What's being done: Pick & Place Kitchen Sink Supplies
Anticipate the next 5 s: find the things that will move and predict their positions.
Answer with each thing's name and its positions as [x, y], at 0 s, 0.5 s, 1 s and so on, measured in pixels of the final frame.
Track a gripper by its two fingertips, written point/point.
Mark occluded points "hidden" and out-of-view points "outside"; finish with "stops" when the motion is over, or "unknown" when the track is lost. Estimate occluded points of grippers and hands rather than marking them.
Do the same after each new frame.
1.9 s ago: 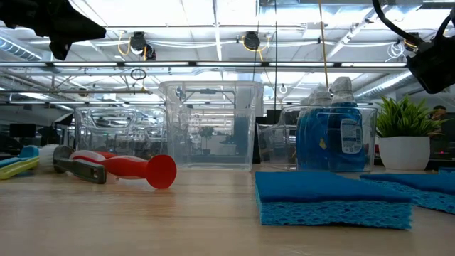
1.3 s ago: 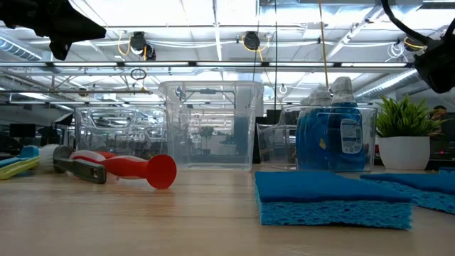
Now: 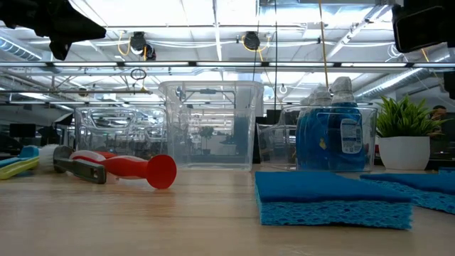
blue sponge: [449, 171] [449, 171] [449, 171] [449, 171] [449, 171] [449, 171] [449, 171] [449, 171] [446, 160] [438, 138] [421, 97]
robot's right gripper: outside outside outside outside outside outside outside outside outside outside [388, 8]/[389, 12]

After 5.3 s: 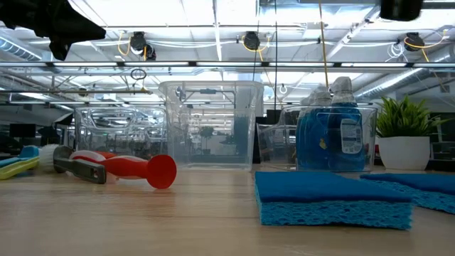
robot's left gripper: [106, 34]/[106, 32] [106, 34]/[106, 32] [106, 34]/[106, 32] [106, 34]/[106, 31] [119, 9]/outside [155, 7]/outside [180, 12]/outside outside [227, 8]/outside outside outside

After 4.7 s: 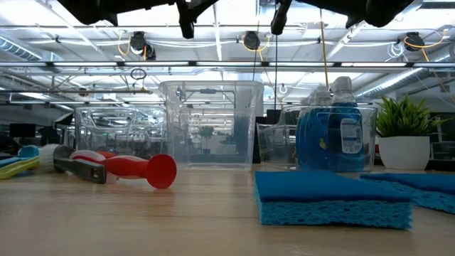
blue sponge: hidden hidden hidden hidden [224, 5] [189, 25] [153, 45] [130, 58] [134, 76] [137, 89] [141, 92]
robot's left gripper: outside outside outside outside [226, 7]/[226, 6] [181, 30]/[181, 29] [144, 55]/[144, 55] [129, 62]/[129, 62] [132, 82]/[133, 82] [133, 93]/[133, 93] [137, 94]/[138, 94]
robot's right gripper: outside outside outside outside outside outside outside outside outside outside outside/[323, 1]

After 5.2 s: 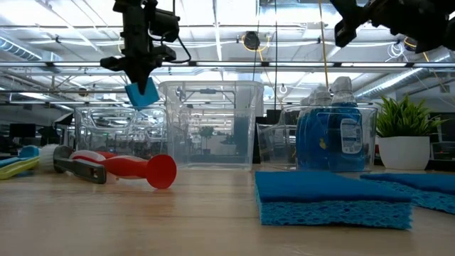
blue sponge: [142, 93] [142, 105] [140, 121] [131, 132] [127, 149] stops
robot's left gripper: [138, 95]/[139, 95] [139, 106]/[141, 106] [135, 120]/[138, 121] [128, 126]/[132, 127] [127, 123]/[138, 124] [132, 79]/[143, 75] [155, 31]/[162, 19] outside outside outside outside

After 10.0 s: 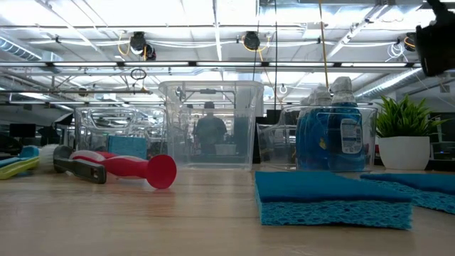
robot's left gripper: outside outside outside outside outside outside outside outside [169, 10]/outside [148, 8]/outside [136, 18]/[130, 0]

